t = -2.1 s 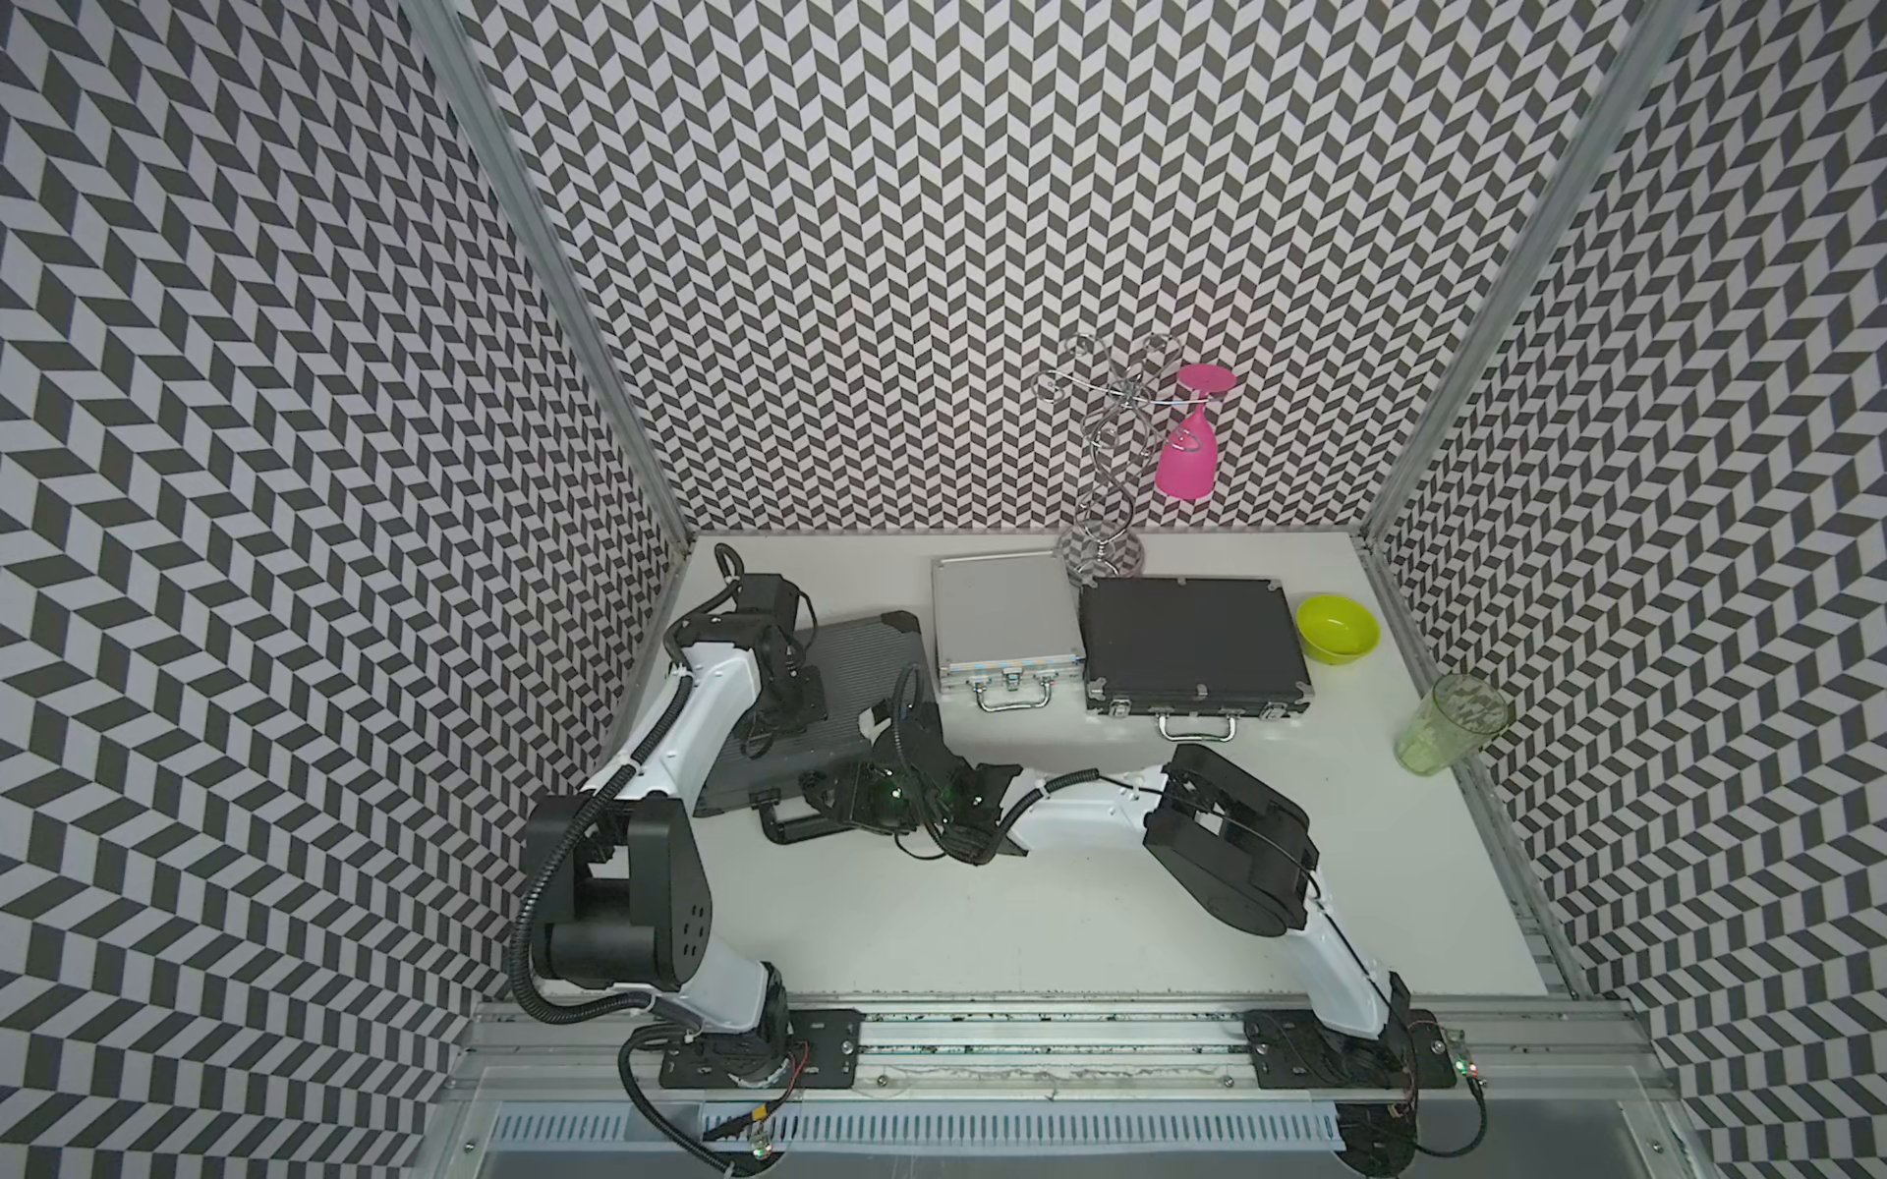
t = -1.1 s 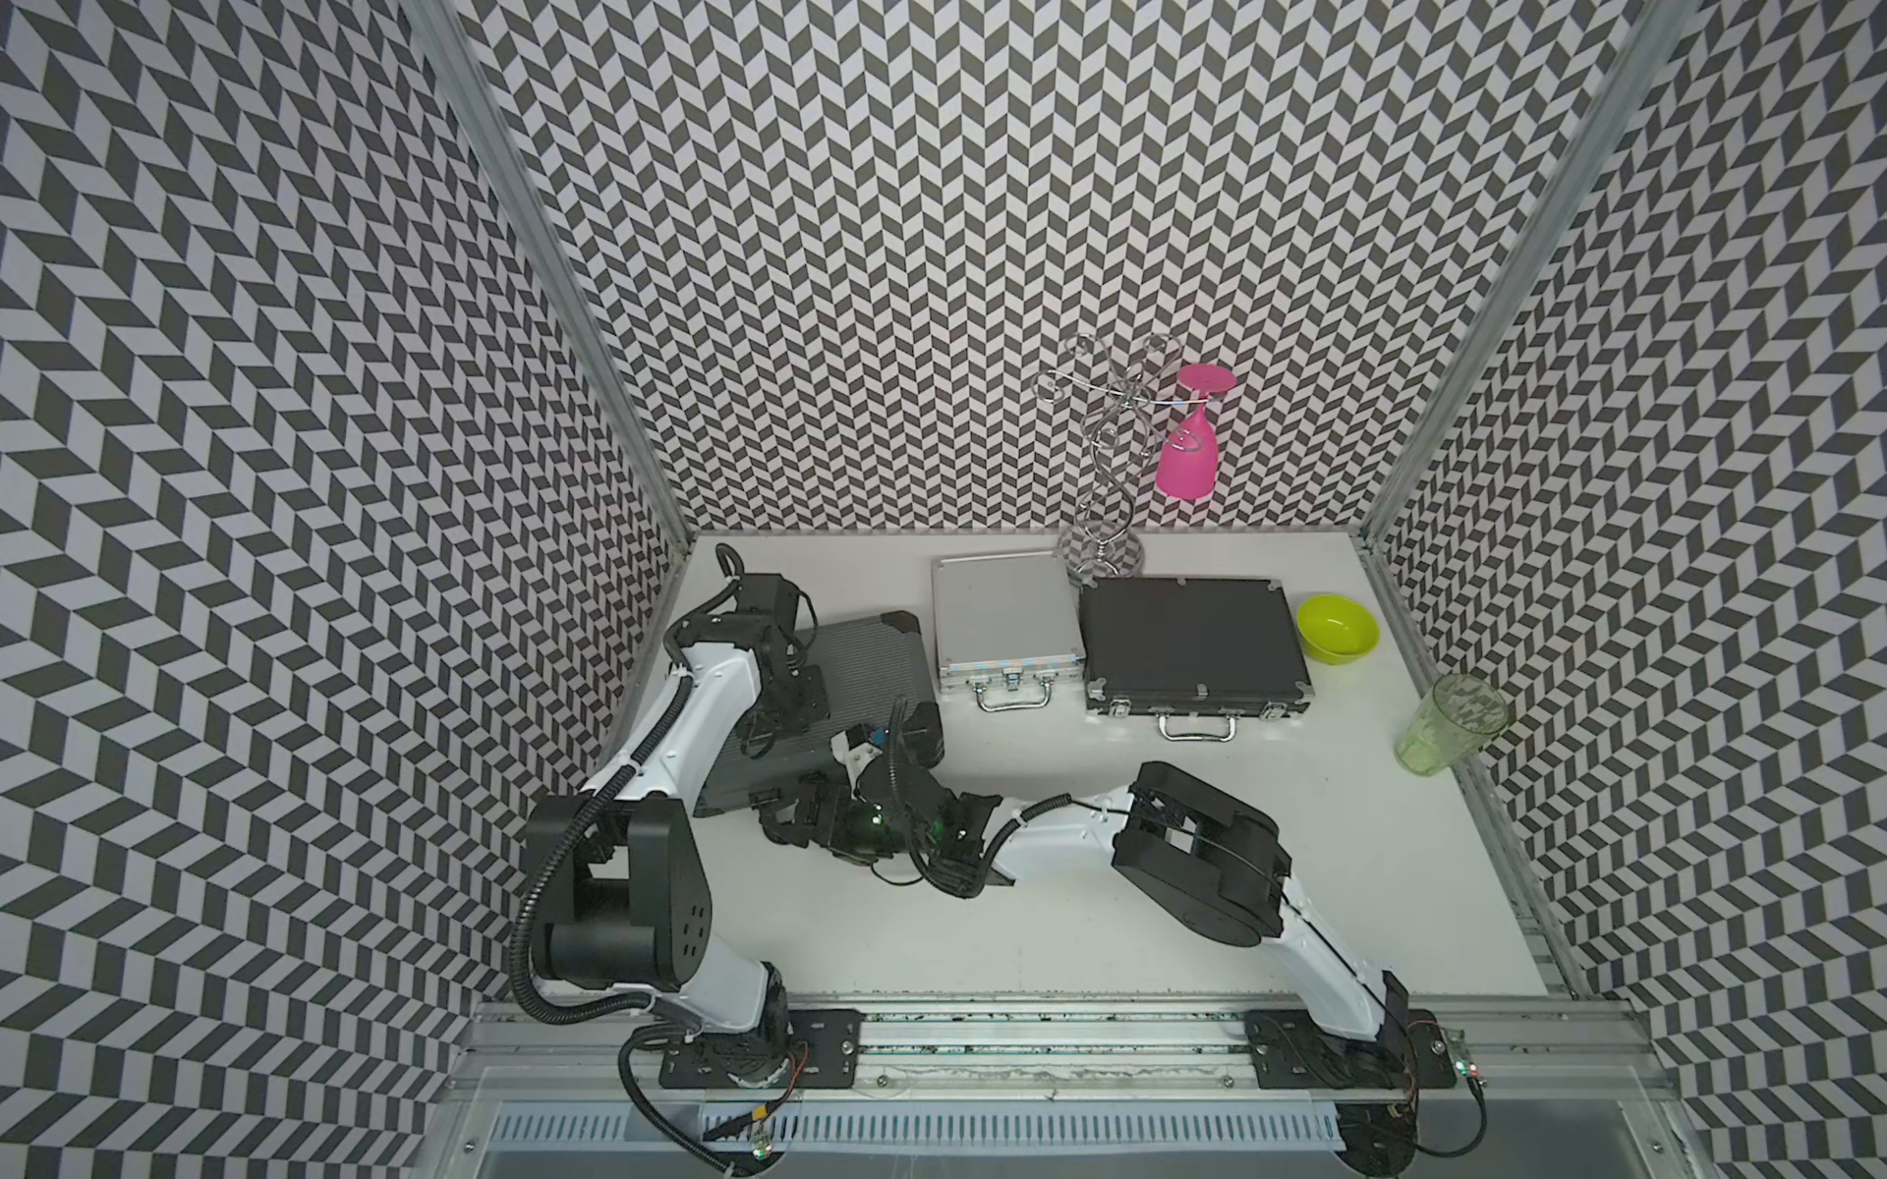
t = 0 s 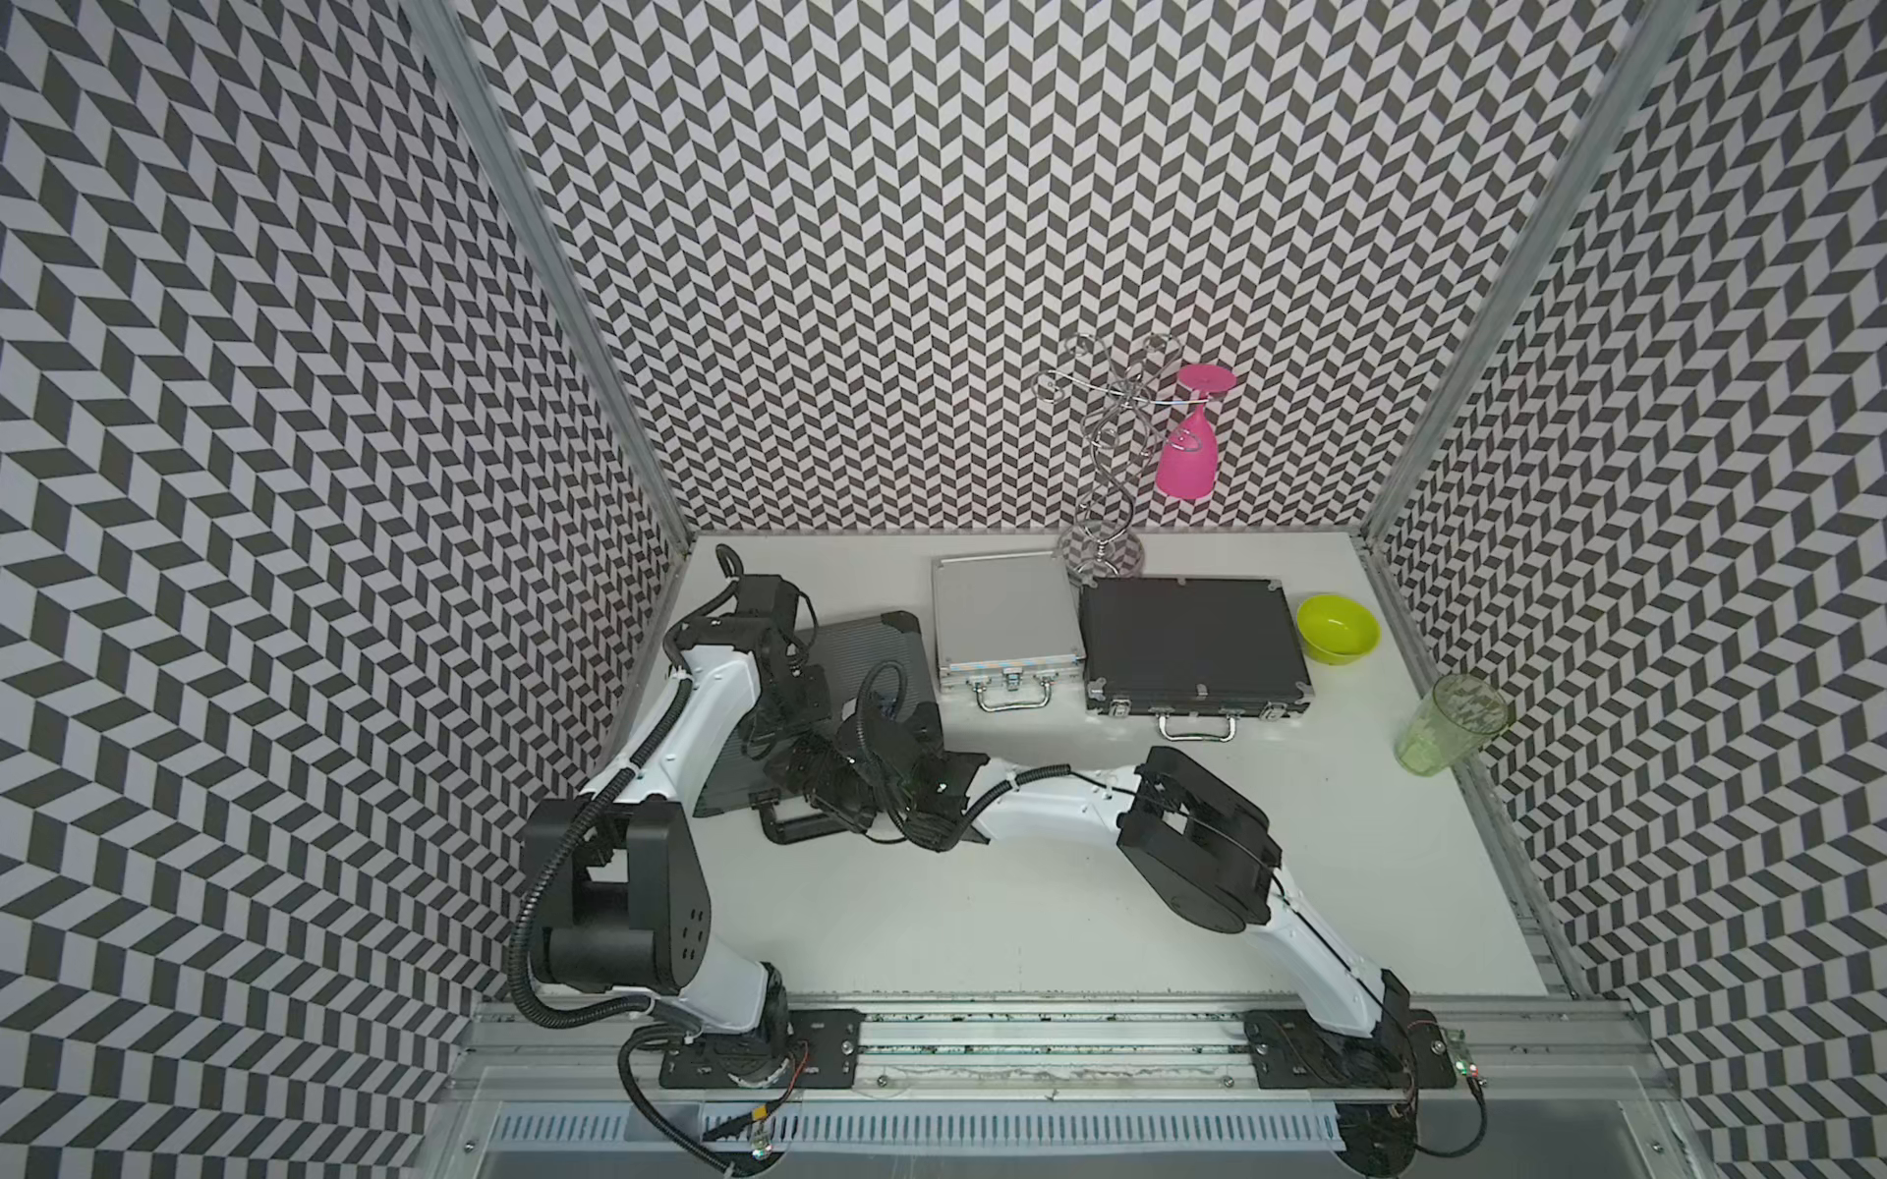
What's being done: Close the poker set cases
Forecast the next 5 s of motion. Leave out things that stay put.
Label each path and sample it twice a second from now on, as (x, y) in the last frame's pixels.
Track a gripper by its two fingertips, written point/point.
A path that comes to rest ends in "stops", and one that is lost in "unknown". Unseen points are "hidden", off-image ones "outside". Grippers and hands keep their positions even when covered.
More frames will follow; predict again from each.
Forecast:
robot's left gripper: (809, 730)/(809, 730) (810, 729)/(810, 729) (814, 729)/(814, 729) (791, 727)/(791, 727) (791, 727)/(791, 727) (784, 726)/(784, 726) (767, 730)/(767, 730) (763, 731)/(763, 731) (755, 728)/(755, 728) (708, 735)/(708, 735) (722, 729)/(722, 729)
robot's right gripper: (772, 764)/(817, 795) (772, 768)/(820, 801) (774, 768)/(825, 802) (809, 779)/(858, 804) (831, 788)/(889, 742) (828, 829)/(856, 752) (811, 794)/(835, 720) (813, 802)/(827, 727) stops

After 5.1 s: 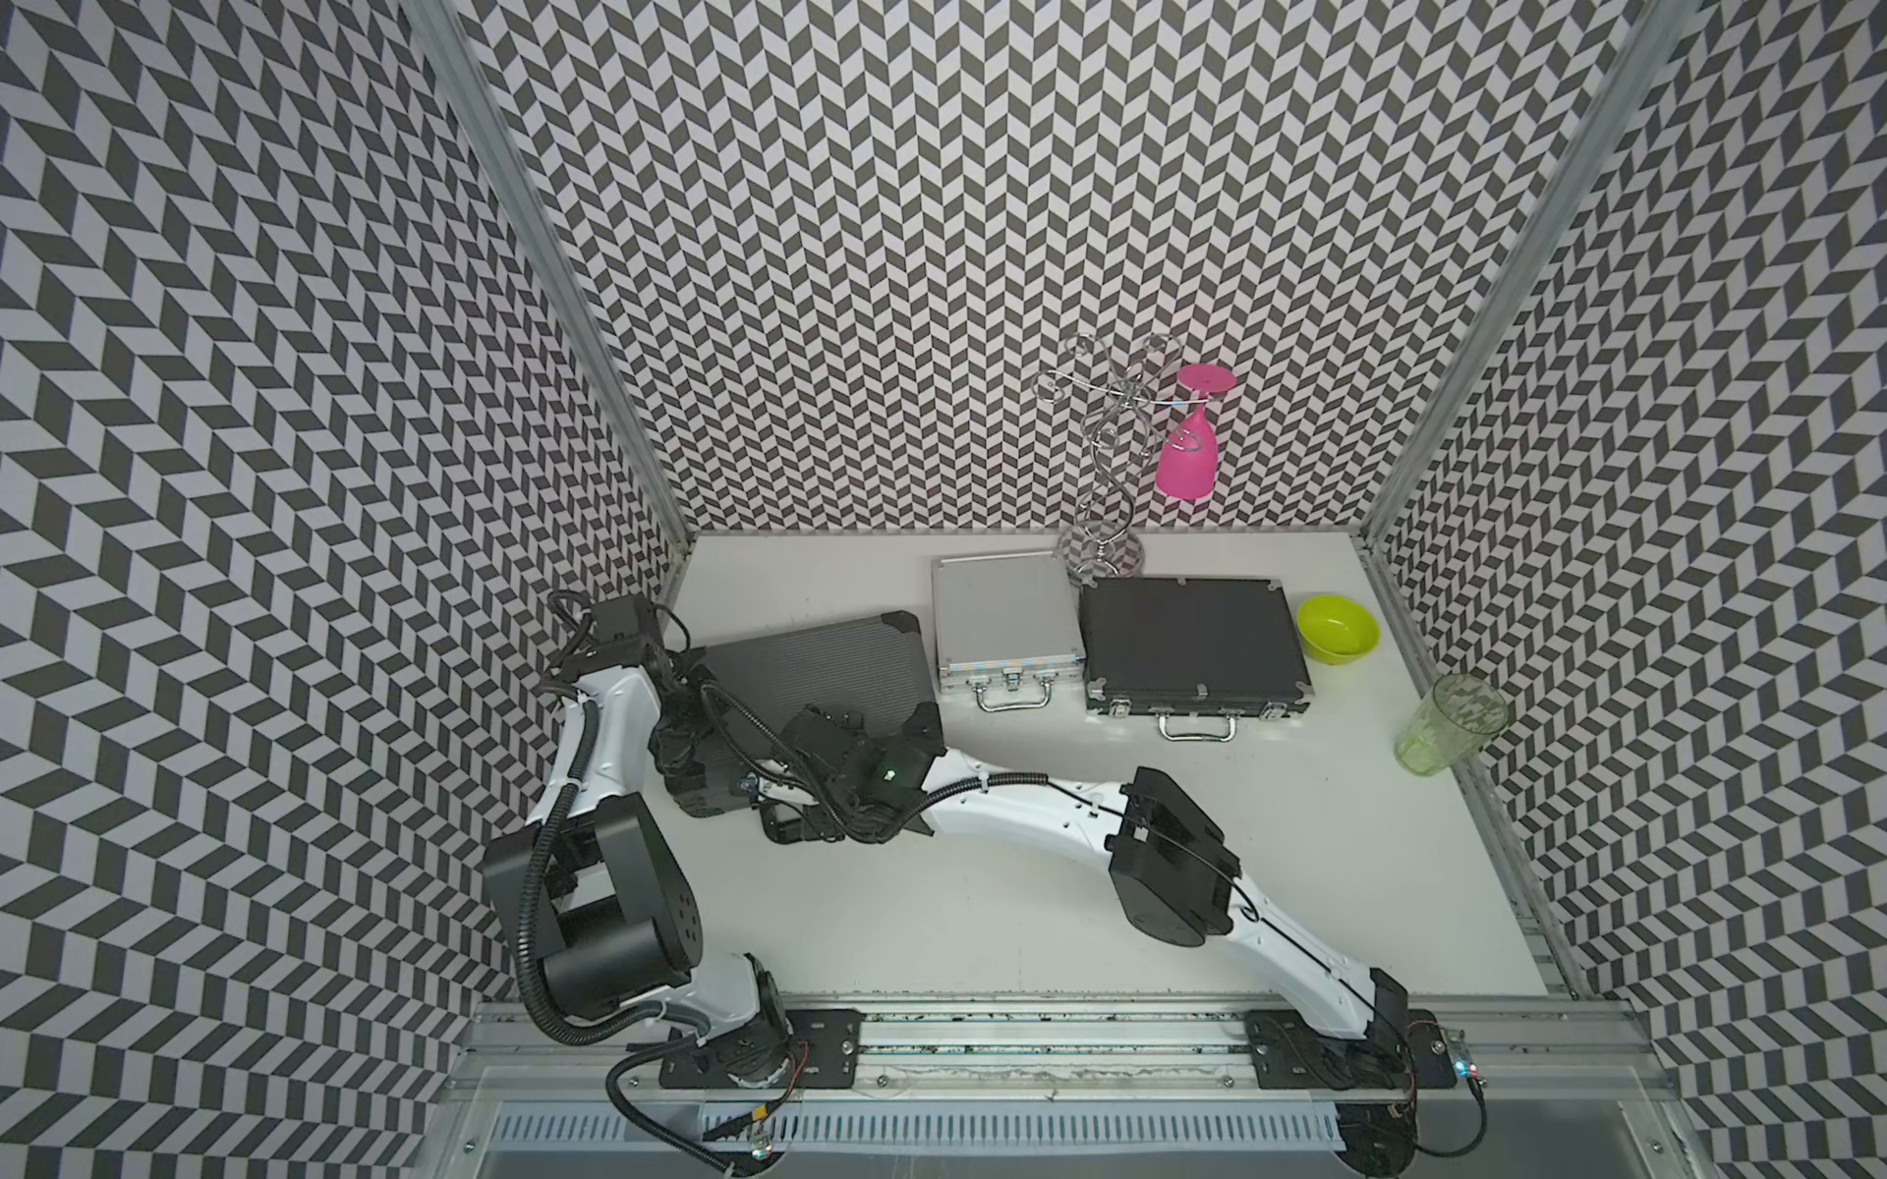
robot's right gripper: (812, 805)/(815, 729) (815, 803)/(819, 728) (812, 795)/(826, 726) (856, 792)/(872, 718) (846, 861)/(871, 812) (807, 820)/(814, 815) (821, 815)/(822, 815) (809, 800)/(810, 800) stops

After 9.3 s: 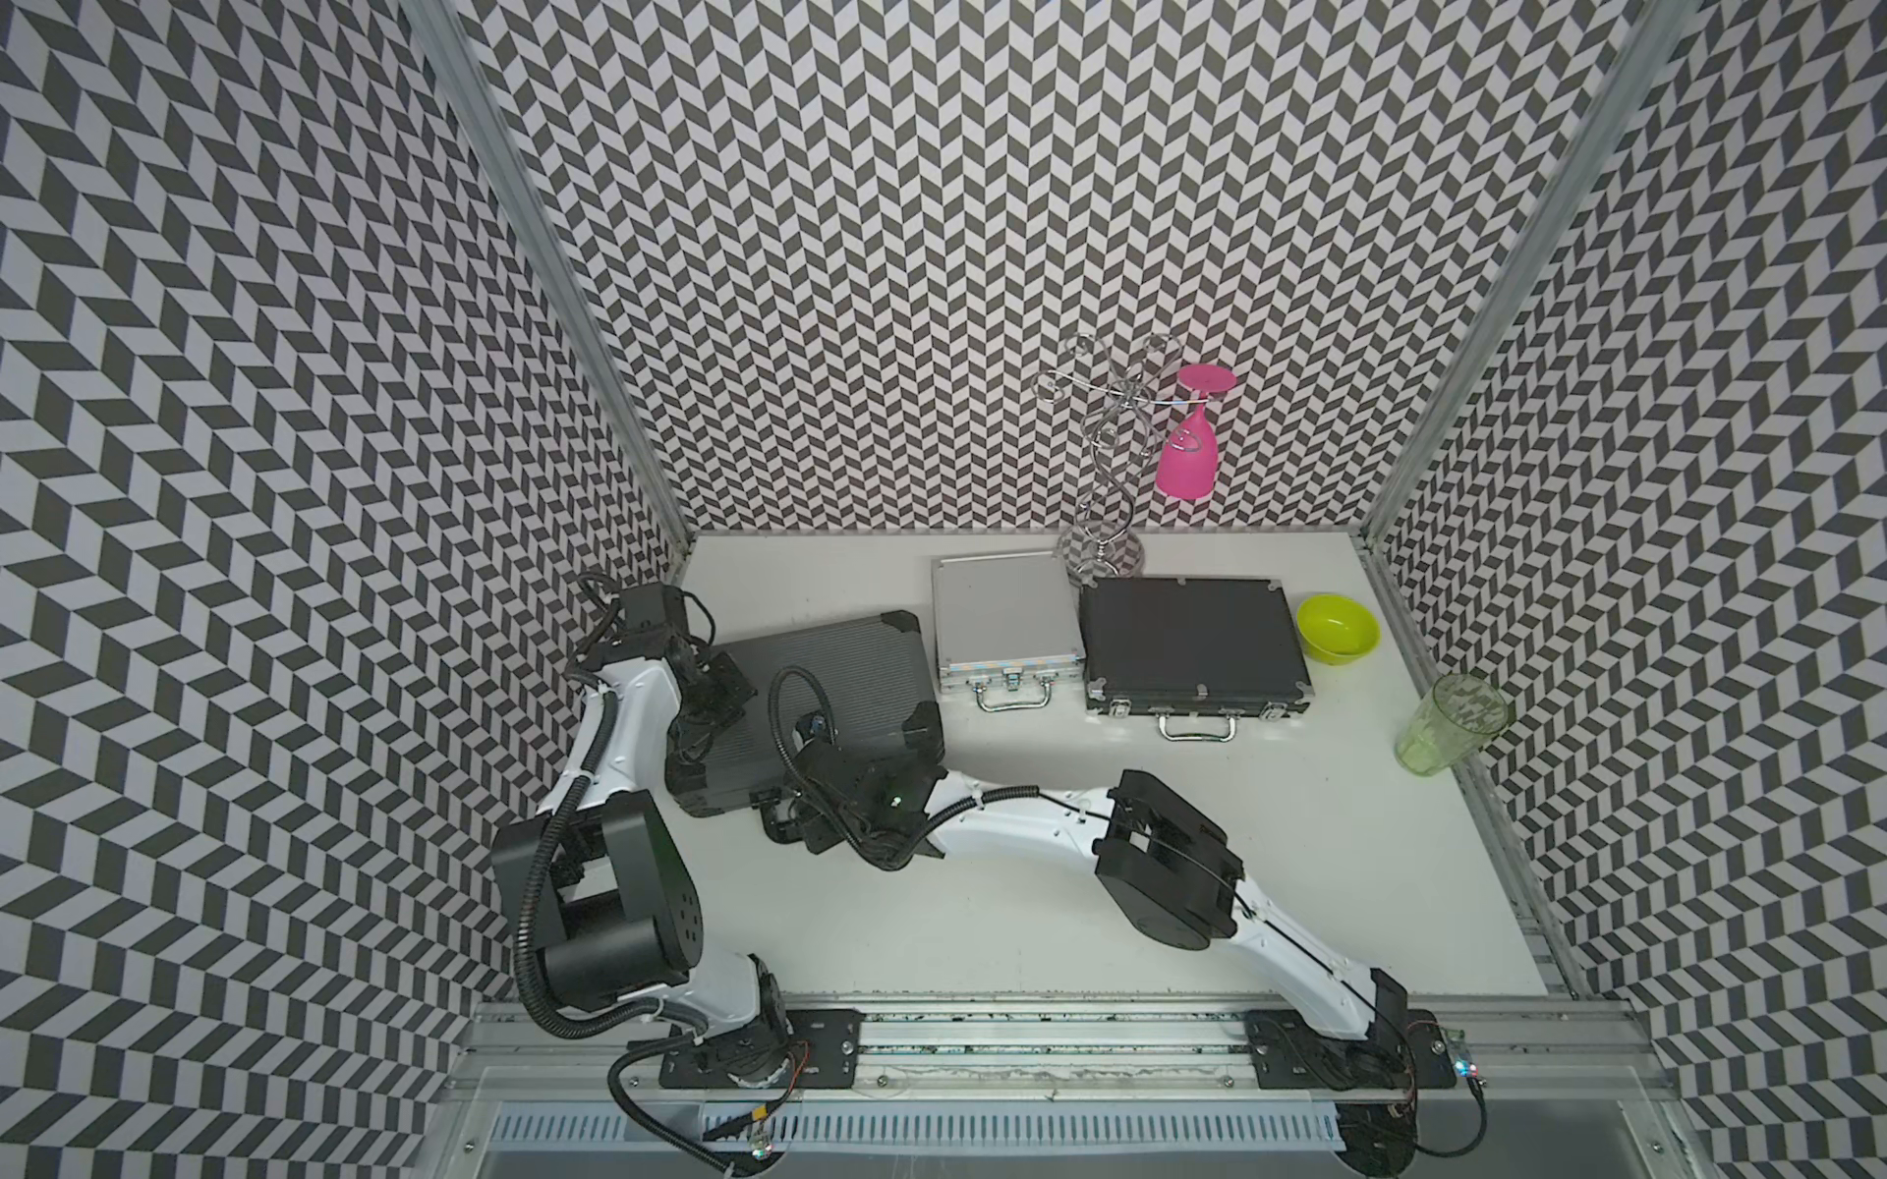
robot's right gripper: (818, 795)/(819, 794) (822, 798)/(823, 797) (823, 802)/(824, 801) (819, 807)/(820, 806) (821, 805)/(822, 804) (858, 793)/(859, 792) (902, 836)/(931, 816) (862, 825)/(902, 812) (837, 812)/(872, 807) (831, 812)/(860, 812) (824, 797)/(852, 801)

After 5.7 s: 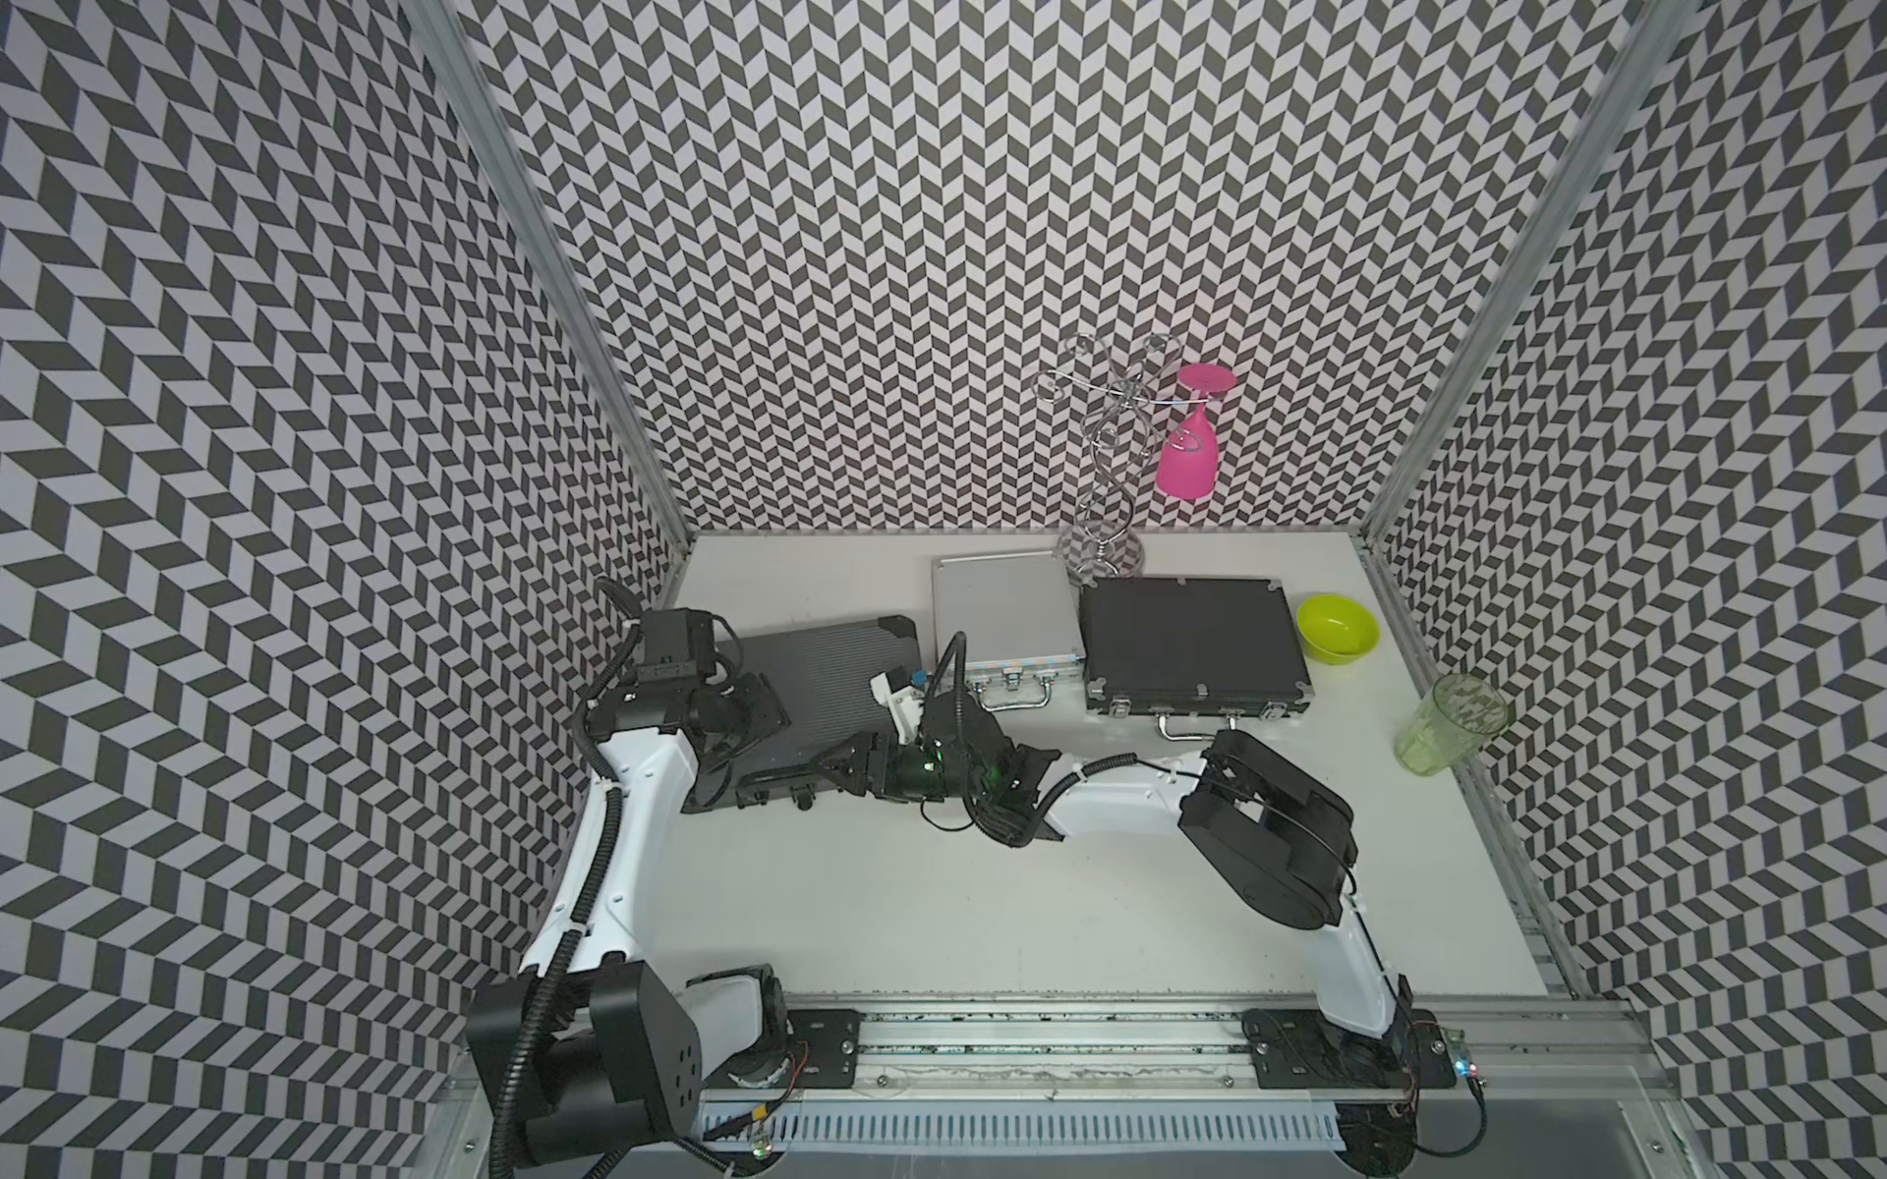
robot's left gripper: (742, 738)/(782, 711) (754, 753)/(784, 735) (724, 697)/(763, 671) (714, 624)/(753, 604) (713, 615)/(750, 598) (734, 626)/(759, 615) stops
robot's right gripper: (811, 764)/(838, 771) (817, 765)/(845, 773) (818, 772)/(847, 778) (798, 792)/(828, 797) (787, 798)/(836, 806) (766, 805)/(815, 824) (755, 783)/(805, 806) (751, 782)/(802, 802) (754, 784)/(808, 803) (745, 791)/(800, 805) (773, 786)/(825, 799)

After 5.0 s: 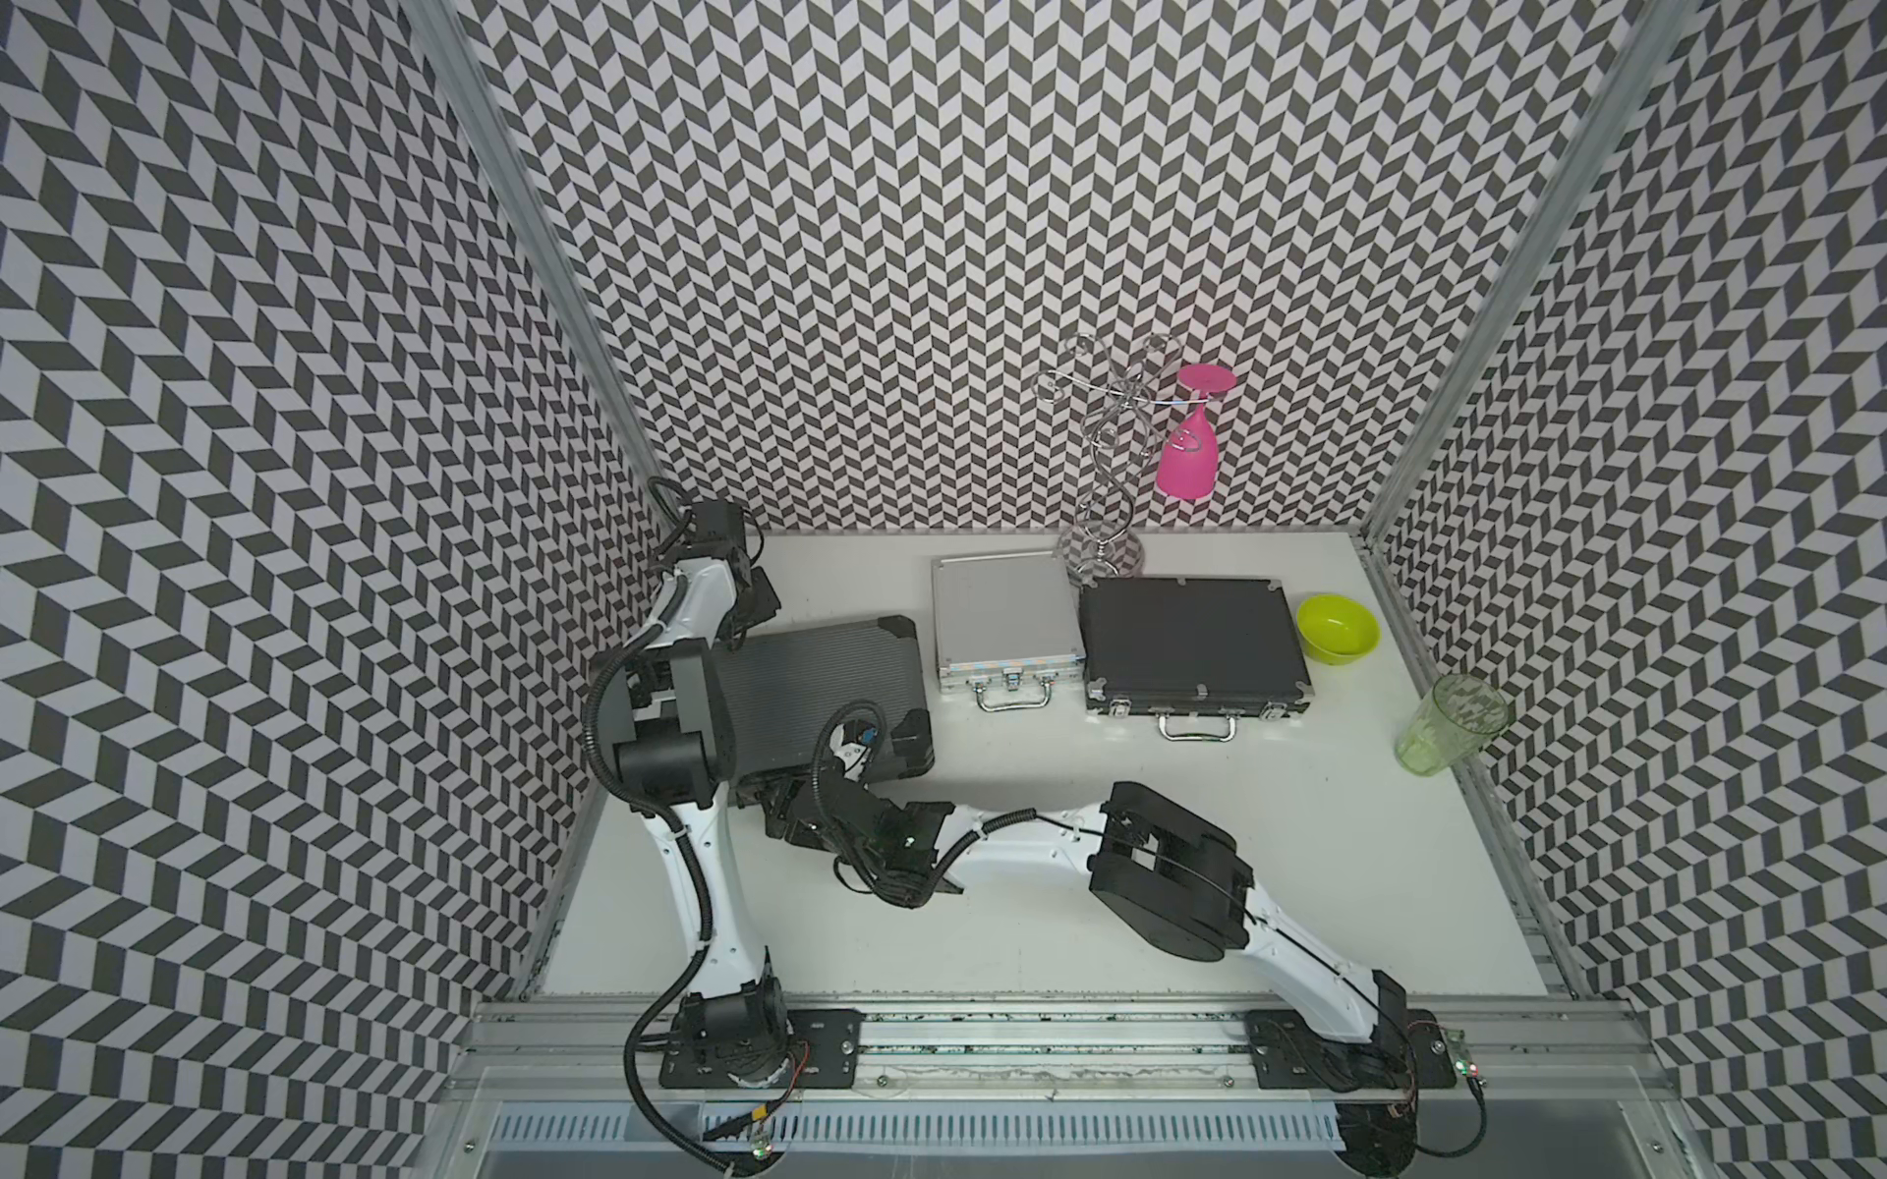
robot's left gripper: (735, 627)/(756, 617) (735, 627)/(756, 616) (735, 627)/(756, 616) (734, 625)/(755, 615) (734, 625)/(755, 614) (734, 626)/(755, 615) (736, 626)/(758, 615) (736, 626)/(758, 615) (738, 624)/(766, 608) (750, 661)/(794, 637) (757, 783)/(803, 718)
robot's right gripper: (773, 786)/(825, 799) (788, 784)/(834, 794) (767, 804)/(811, 804) (755, 806)/(797, 804) (743, 801)/(792, 803) (742, 794)/(795, 799) (770, 800)/(826, 799) (839, 787)/(894, 781) (893, 747)/(951, 729) (1001, 720)/(1063, 703) (996, 724)/(1055, 705)

